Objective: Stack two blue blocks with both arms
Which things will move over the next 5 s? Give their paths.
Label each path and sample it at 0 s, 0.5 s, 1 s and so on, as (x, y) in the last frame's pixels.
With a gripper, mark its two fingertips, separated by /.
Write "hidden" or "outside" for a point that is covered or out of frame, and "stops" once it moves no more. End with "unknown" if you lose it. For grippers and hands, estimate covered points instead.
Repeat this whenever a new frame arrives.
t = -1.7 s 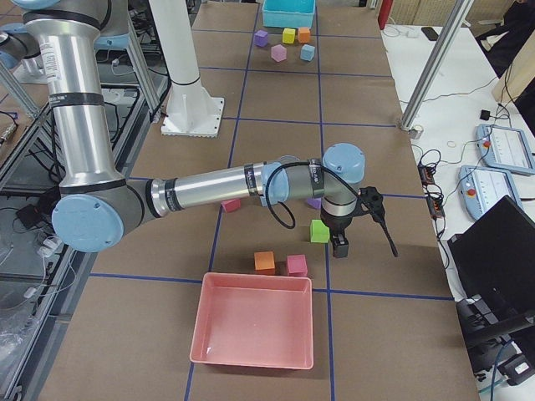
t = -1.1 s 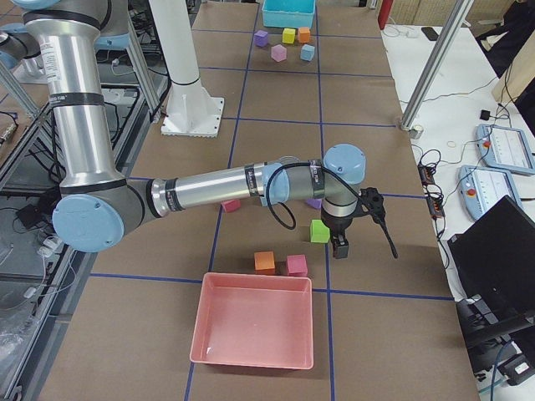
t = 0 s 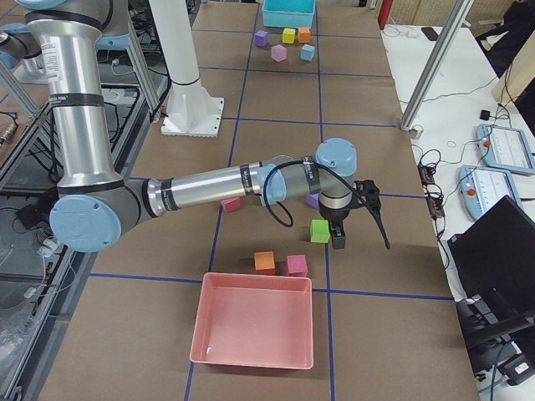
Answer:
robot's right gripper: (330, 220)/(336, 248) (319, 194)/(325, 218) (301, 170)/(305, 189) (284, 162)/(288, 179) (271, 173)/(278, 190) (267, 176)/(275, 193) (266, 181)/(274, 197) (266, 184)/(275, 201) (267, 186)/(276, 202) stops

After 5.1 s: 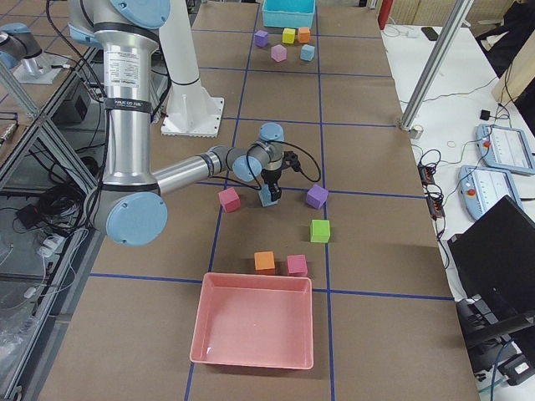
light blue block: (267, 195) (273, 178) (279, 161) (285, 137) (288, 126) (290, 116) (287, 115) stops
robot's right gripper: (268, 189)/(273, 200) (268, 187)/(273, 198) (279, 159)/(283, 169) (288, 124)/(290, 134) (294, 114)/(295, 123) (292, 113)/(292, 121) (289, 111)/(289, 118) (287, 111)/(287, 119) (286, 112)/(287, 119) (287, 109)/(288, 120) (292, 105)/(293, 118)

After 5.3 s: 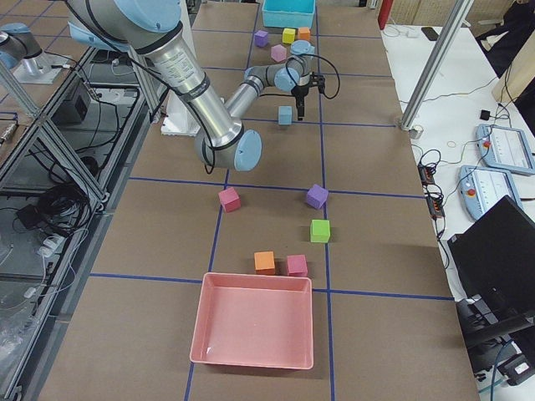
robot's left gripper: outside outside (325, 16)/(322, 22) (322, 32)/(318, 38) (321, 37)/(316, 43) (320, 38)/(315, 44) (316, 44)/(311, 50) (312, 45)/(308, 52) (310, 48)/(306, 54) stops
robot's right gripper: (300, 110)/(302, 123) (325, 137)/(328, 155) (344, 202)/(351, 227) (342, 240)/(349, 271) (325, 267)/(331, 300) (316, 275)/(322, 309) stops

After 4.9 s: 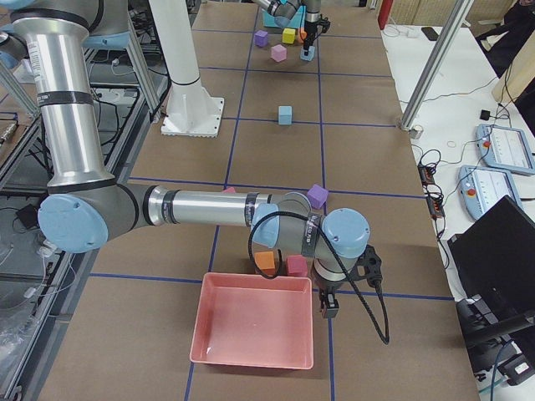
light blue block: (308, 53) (308, 53) (304, 60) (299, 69) (295, 77) (292, 89) (291, 97) (291, 99) (288, 101) (285, 103) (285, 104)
robot's left gripper: (309, 50)/(306, 55) (309, 51)/(306, 56) (315, 53)/(312, 57) (310, 59)/(310, 63) (294, 75)/(295, 80) (289, 87)/(290, 93) (291, 96)/(292, 102) (291, 96)/(292, 103) (287, 100)/(288, 107) stops

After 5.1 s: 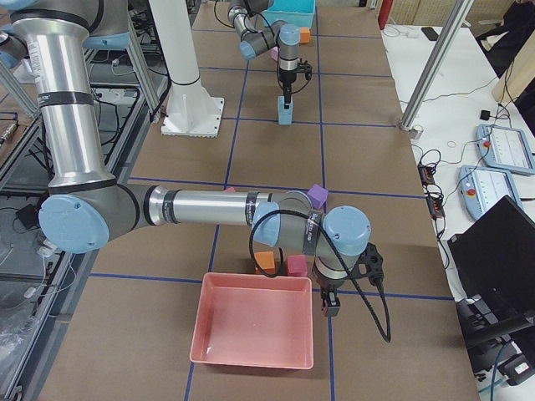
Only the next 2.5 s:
robot's left gripper: (285, 98)/(286, 109) (287, 88)/(287, 97) (306, 46)/(304, 52) (313, 14)/(309, 21) outside/(306, 5) outside
robot's right gripper: (320, 272)/(325, 307) (320, 272)/(326, 306) (320, 272)/(326, 306) (321, 271)/(327, 305) (323, 269)/(329, 303) (327, 266)/(334, 300)

